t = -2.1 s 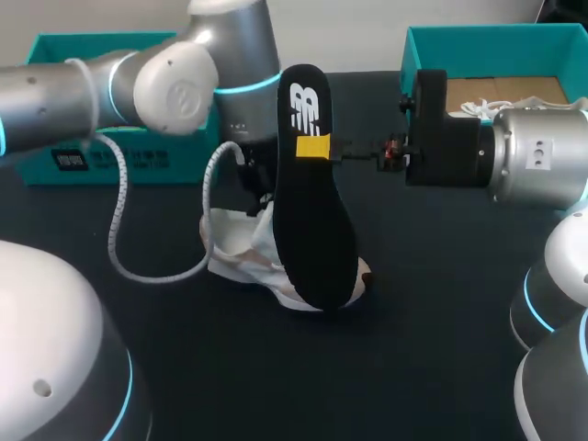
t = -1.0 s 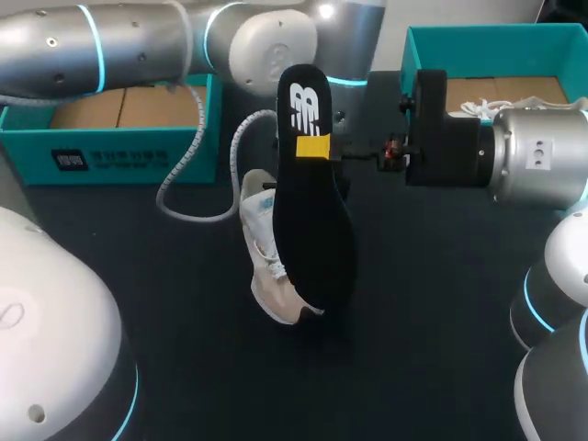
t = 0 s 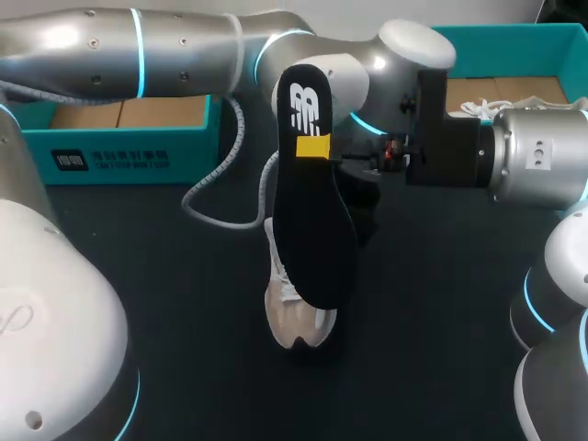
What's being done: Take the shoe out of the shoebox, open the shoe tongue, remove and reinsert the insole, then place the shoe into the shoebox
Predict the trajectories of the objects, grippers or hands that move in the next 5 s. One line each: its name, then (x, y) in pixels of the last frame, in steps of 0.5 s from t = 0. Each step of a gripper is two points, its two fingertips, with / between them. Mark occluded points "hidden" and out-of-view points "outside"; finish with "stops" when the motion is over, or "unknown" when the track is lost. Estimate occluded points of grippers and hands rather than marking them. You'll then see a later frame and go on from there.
white and beige sneaker: (300, 266) (304, 274) (307, 279) stops
black and blue insole: (312, 192) (312, 192) (312, 192) (312, 192) (312, 192) (312, 192) (312, 192) (314, 190) (318, 184) (320, 171) (322, 159)
robot's left gripper: (314, 265)/(312, 265) (319, 273)/(317, 273) (336, 270)/(316, 269) (352, 213)/(305, 222) (340, 165)/(289, 182) (325, 137)/(275, 167) (309, 122)/(268, 161) (306, 123)/(269, 165) (300, 113)/(266, 155) (288, 95)/(261, 141) (285, 97)/(259, 143)
robot's right gripper: (296, 153)/(296, 153) (296, 153)/(296, 153) (296, 153)/(296, 153) (296, 153)/(296, 153) (296, 153)/(296, 153) (296, 153)/(296, 153) (296, 153)/(296, 153) (296, 153)/(296, 153) (303, 145)/(303, 145) (318, 114)/(318, 115) (312, 109)/(312, 110)

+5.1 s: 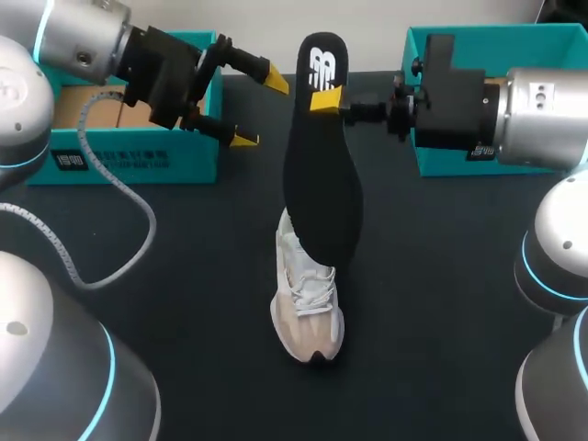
black and blue insole: (322, 156) (323, 148) (324, 141) (319, 141) (307, 152) (296, 158) (287, 162) (277, 159) (259, 157) (241, 154) (238, 153)
robot's left gripper: (285, 97)/(259, 143) (277, 90)/(264, 136) (272, 100)/(265, 148) (259, 117)/(262, 165) (276, 129)/(279, 175) (289, 140)/(290, 180) (296, 158)/(296, 166) (288, 158)/(288, 161) (265, 150)/(265, 153) (250, 155)/(250, 158) (248, 153)/(248, 156)
robot's right gripper: (311, 109)/(312, 110) (317, 102)/(317, 103) (317, 97)/(317, 98) (320, 101)/(320, 102) (312, 112)/(312, 114) (298, 116)/(298, 117) (288, 124)/(288, 126) (281, 114)/(281, 121) (293, 125)/(298, 160) (335, 131)/(338, 170) (349, 130)/(350, 170)

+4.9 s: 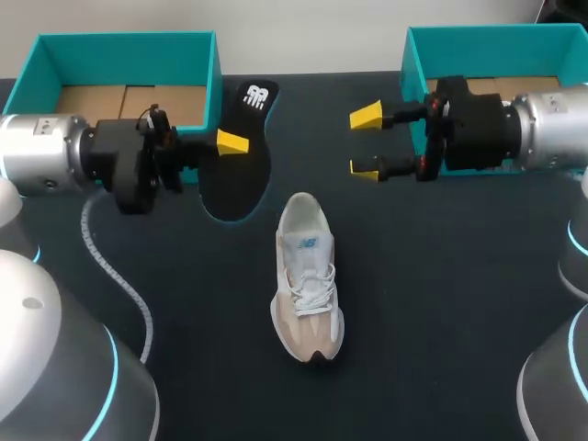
black and blue insole: (238, 152) (236, 156) (225, 161) (230, 148) (236, 138) (241, 140) (244, 149) (249, 160) (253, 171) (259, 178) (271, 177)
robot's left gripper: (247, 152)/(248, 155) (247, 153)/(248, 156) (234, 158)/(234, 162) (241, 151)/(242, 156) (250, 150)/(249, 154) (249, 144)/(248, 147) (251, 155)/(251, 157) (255, 153)/(255, 153) (259, 153)/(258, 152) (263, 159)/(262, 156) (277, 154)/(277, 152)
robot's right gripper: (349, 130)/(350, 170) (350, 130)/(350, 170) (350, 130)/(350, 170) (349, 130)/(350, 170) (349, 130)/(350, 170) (349, 130)/(350, 170) (349, 130)/(350, 170) (349, 130)/(350, 170) (349, 130)/(350, 170) (347, 135)/(349, 171) (327, 147)/(345, 177)

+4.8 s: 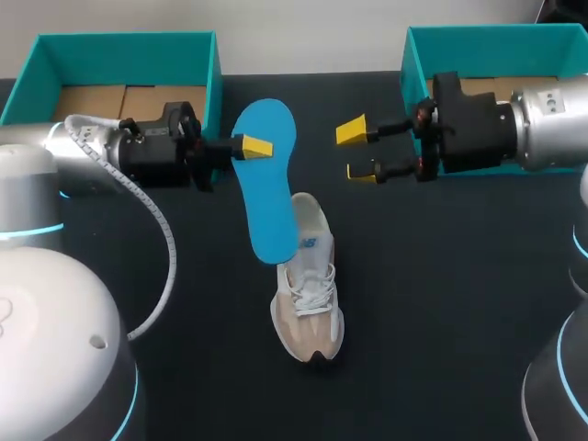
robot's left gripper: (272, 157)/(271, 155) (283, 154)/(283, 151) stops
robot's right gripper: (336, 145)/(347, 175) (317, 137)/(345, 168) (312, 139)/(350, 166) (287, 132)/(340, 148) (255, 123)/(320, 136) (248, 126)/(317, 129) (248, 132)/(317, 130) (239, 144)/(306, 138) (237, 146)/(304, 139) (231, 145)/(299, 138) (263, 145)/(331, 142)

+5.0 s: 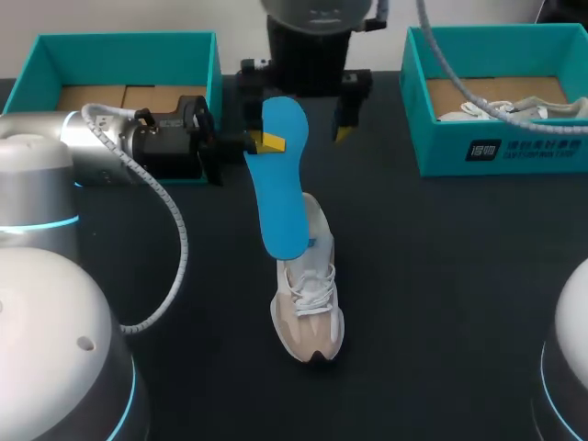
black and blue insole: (277, 175) (277, 175) (277, 175) (277, 175) (277, 175) (278, 176) (278, 176) (272, 140) (269, 119) stops
robot's left gripper: (284, 153)/(284, 150) (284, 153)/(284, 150) (284, 153)/(283, 150) (284, 153)/(283, 150) (284, 153)/(283, 150) (284, 153)/(283, 150) (284, 153)/(283, 150) (278, 127)/(278, 126) (277, 117)/(276, 118) (277, 117)/(276, 119) (274, 132)/(274, 136)
robot's right gripper: (263, 145)/(331, 142) (305, 146)/(369, 151) (314, 145)/(369, 158) (322, 143)/(364, 166) (330, 148)/(356, 178) (338, 148)/(350, 180) stops

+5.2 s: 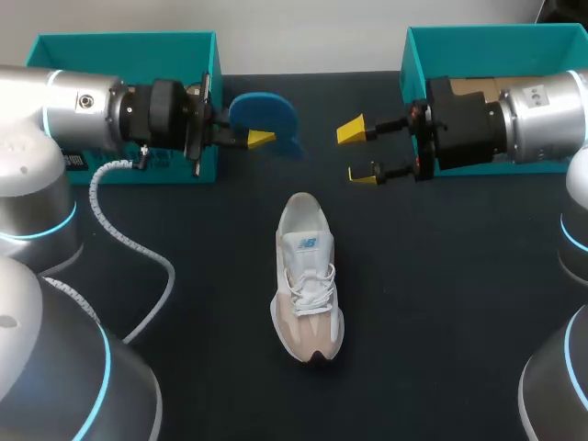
black and blue insole: (267, 124) (265, 136) (267, 145) (270, 149) (288, 146) (302, 146) (308, 147) (316, 146) (326, 125) (328, 109) (325, 107)
robot's left gripper: (276, 134)/(275, 138) (274, 143)/(274, 147) (273, 144)/(272, 147) (276, 152)/(276, 154) (293, 150)/(293, 152) (314, 150)/(314, 152) (318, 152)/(318, 154) (318, 145)/(318, 158) (276, 112)/(276, 164) (245, 157)/(240, 211) (250, 161)/(243, 214)
robot's right gripper: (337, 144)/(348, 177) (337, 145)/(348, 177) (337, 145)/(348, 178) (337, 145)/(348, 178) (314, 155)/(324, 186) (301, 169)/(304, 182) (299, 174)/(300, 179) (303, 175)/(303, 177) (318, 155)/(318, 156) (312, 149)/(312, 149) (312, 152)/(313, 152)

